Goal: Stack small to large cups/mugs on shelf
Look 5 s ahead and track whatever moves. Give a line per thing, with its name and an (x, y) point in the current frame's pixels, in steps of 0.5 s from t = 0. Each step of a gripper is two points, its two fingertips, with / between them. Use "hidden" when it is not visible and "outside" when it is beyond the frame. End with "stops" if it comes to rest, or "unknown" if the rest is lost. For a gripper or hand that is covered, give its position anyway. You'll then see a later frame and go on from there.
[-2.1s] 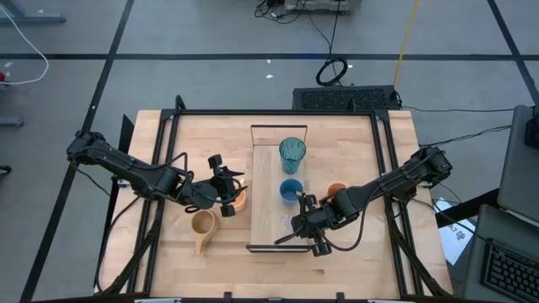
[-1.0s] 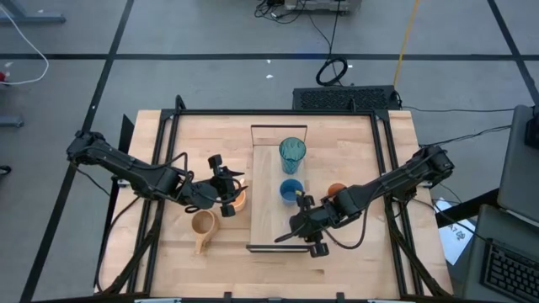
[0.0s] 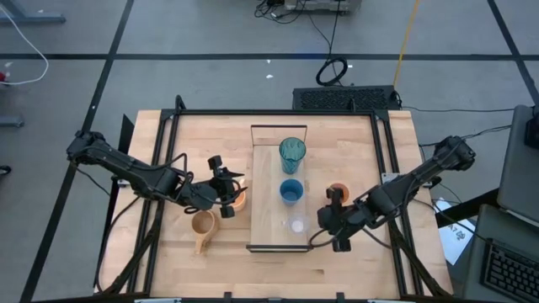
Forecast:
robot's right gripper: (320, 226)/(320, 221) (317, 223)/(317, 221) (312, 224)/(312, 222) (309, 225)/(308, 223) (306, 228)/(305, 226) (313, 224)/(313, 222) (340, 214)/(340, 212) (348, 226)/(350, 221) (344, 224)/(347, 214) (338, 216)/(344, 203) (335, 211)/(340, 197)

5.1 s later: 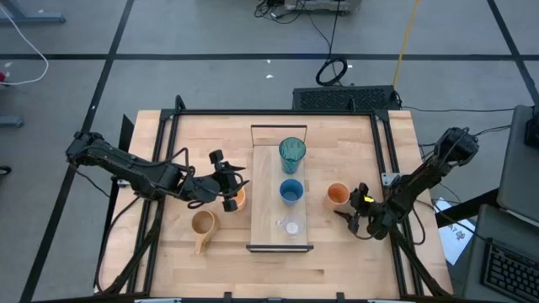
tall salmon-pink tumbler: (336, 197) (336, 196) (334, 195) (333, 195) (332, 195) (332, 196) (330, 186) (326, 177) (321, 169) (318, 164) (318, 164)
robot's left gripper: (246, 168)/(249, 180) (246, 168)/(249, 180) (247, 168)/(250, 180) (247, 168)/(250, 180) (247, 168)/(250, 180) (248, 168)/(251, 180) (249, 168)/(252, 179) (252, 166)/(255, 179) (265, 169)/(265, 182) (291, 164)/(287, 180) (284, 139)/(284, 155)
robot's right gripper: (334, 211)/(339, 197) (330, 208)/(334, 194) (327, 208)/(333, 192) (325, 205)/(330, 193) (323, 207)/(327, 194) (320, 209)/(323, 194) (321, 201)/(326, 185) (321, 189)/(326, 173) (317, 184)/(322, 168) stops

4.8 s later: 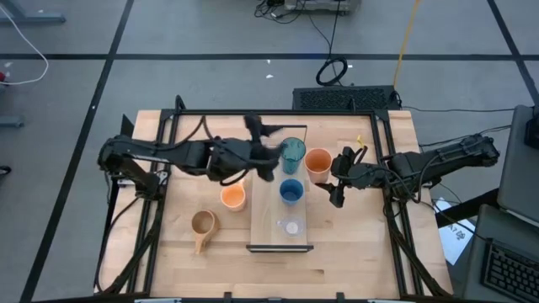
tall salmon-pink tumbler: (318, 164) (318, 164) (315, 168) (311, 169) (306, 170) (304, 170) (293, 158) (273, 145) (250, 131) (237, 120) (238, 128)
robot's left gripper: (285, 128)/(287, 145) (293, 157)/(289, 173) (301, 166)/(294, 182) (305, 168)/(297, 182) (299, 173)/(296, 178) (294, 177)/(293, 178) (282, 169)/(282, 169) (260, 159)/(260, 159) (238, 144)/(238, 144) (231, 132)/(231, 132) (229, 139)/(229, 139)
robot's right gripper: (316, 182)/(321, 167) (316, 182)/(321, 167) (316, 182)/(321, 167) (308, 186)/(311, 170) (307, 186)/(310, 170) (307, 186)/(311, 165) (319, 182)/(321, 159) (320, 184)/(323, 163) (321, 193)/(324, 174) (319, 193)/(324, 174) (318, 196)/(322, 179)

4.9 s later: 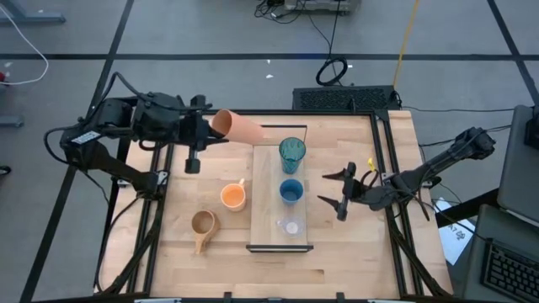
tall salmon-pink tumbler: (237, 127) (241, 130) (242, 136) (237, 140) (245, 148) (253, 155) (257, 155) (261, 155) stops
robot's left gripper: (229, 139)/(229, 139) (228, 144)/(228, 144) (227, 148)/(227, 148) (226, 152)/(226, 152) (235, 158)/(235, 158) (246, 163)/(246, 163) (252, 156)/(252, 156) (257, 161)/(257, 161) (260, 159)/(259, 159) stops

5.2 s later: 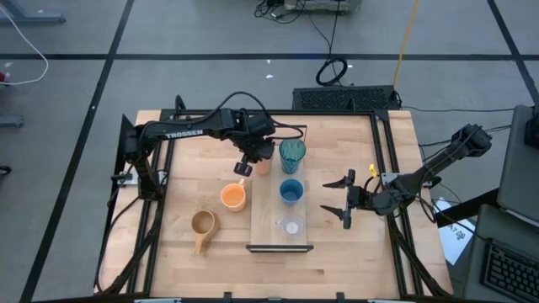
robot's left gripper: (262, 157)/(260, 160) (262, 158)/(260, 162) (263, 156)/(261, 163) (255, 149)/(253, 157) (233, 156)/(231, 164) (215, 169)/(212, 177) (207, 179)/(204, 187) (215, 180)/(212, 188) (223, 192)/(221, 200) (228, 199)/(226, 206) (228, 201)/(225, 208)

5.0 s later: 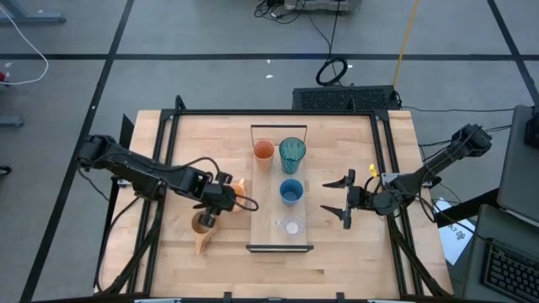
light orange mug: (234, 197) (232, 196) (233, 197) (235, 197) (235, 193) (231, 187) (230, 184) (231, 184) (237, 186) (251, 187) (261, 189)
robot's left gripper: (228, 201)/(225, 208) (229, 205)/(228, 206) (229, 208)/(229, 209) (231, 210)/(230, 210) (227, 208)/(227, 208) (223, 201)/(223, 201) (222, 198)/(222, 198) (222, 198)/(222, 198) (225, 199)/(225, 199) (241, 196)/(241, 196) (250, 196)/(250, 196)

